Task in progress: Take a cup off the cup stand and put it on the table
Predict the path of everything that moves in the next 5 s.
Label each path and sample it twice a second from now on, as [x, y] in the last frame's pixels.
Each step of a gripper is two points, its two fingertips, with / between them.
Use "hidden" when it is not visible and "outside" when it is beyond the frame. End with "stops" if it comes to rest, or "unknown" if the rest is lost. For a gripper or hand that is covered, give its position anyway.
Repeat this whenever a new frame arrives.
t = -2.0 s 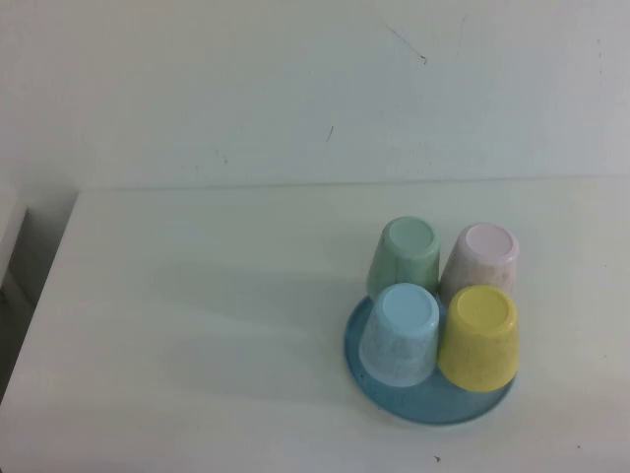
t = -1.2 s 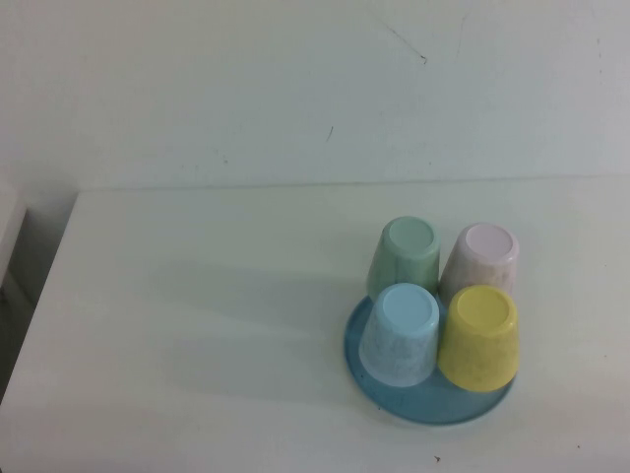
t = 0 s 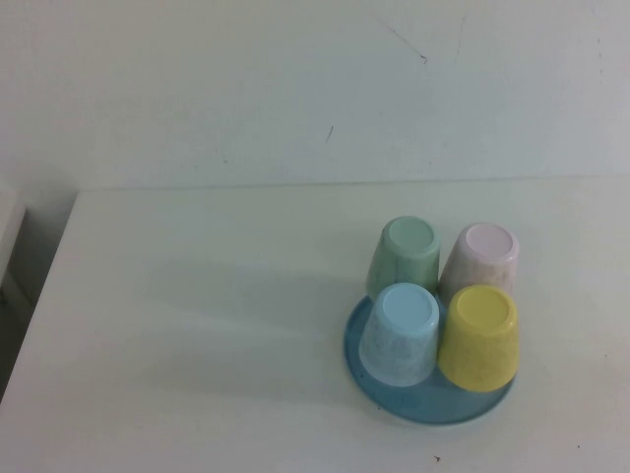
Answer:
yellow cup: [479, 338] [479, 338] [479, 338] [479, 338] [479, 338] [479, 340] [477, 340] [475, 314] [460, 200] [321, 104] [203, 137]
robot's left gripper: outside outside [96, 358]/[97, 358] [140, 342]/[140, 342] [141, 343]/[141, 343] [142, 344]/[142, 344] [149, 333]/[149, 333] [156, 314]/[156, 314] [160, 255]/[160, 255] [168, 237]/[188, 212] [155, 201]/[174, 172]
robot's right gripper: outside outside outside [522, 287]/[522, 287] [482, 339]/[485, 275] [468, 351]/[468, 289] [478, 352]/[477, 289] [479, 318]/[478, 269] [462, 196]/[480, 155] [342, 45]/[353, 33] [230, 85]/[241, 85]

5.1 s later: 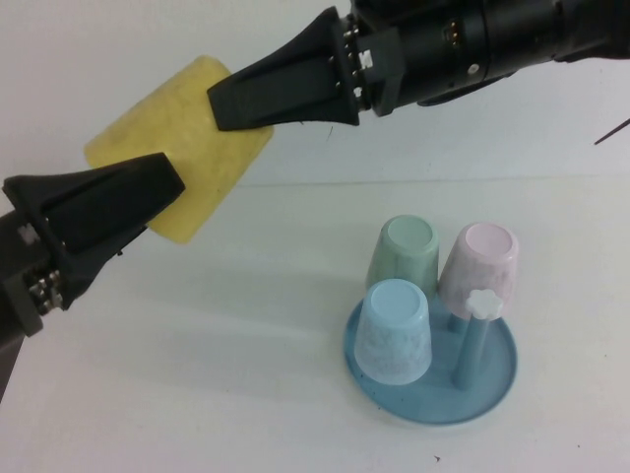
yellow cup: [180, 150] [170, 182] [160, 214] [156, 242] [186, 252] [230, 274] [254, 311] [264, 326] stops
robot's left gripper: [155, 199]/[173, 172] [161, 182]/[164, 178] [169, 187]/[169, 187] [161, 240]/[162, 240] [204, 265]/[204, 265] [267, 309]/[268, 310] [267, 329]/[276, 333] [267, 301]/[289, 310] [241, 208]/[241, 208] [132, 252]/[132, 252] [107, 300]/[108, 300]
robot's right gripper: [215, 106]/[226, 104] [196, 111]/[205, 109] [188, 77]/[204, 90] [359, 55]/[360, 55] [550, 106]/[550, 106] outside outside outside outside outside outside

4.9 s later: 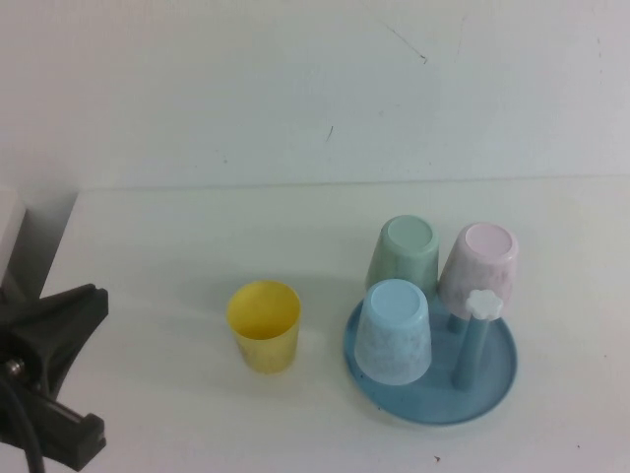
robot's left gripper: [108, 301]/[108, 302] [110, 309]/[111, 309] [10, 354]/[11, 354] [21, 470]/[21, 470] outside stops

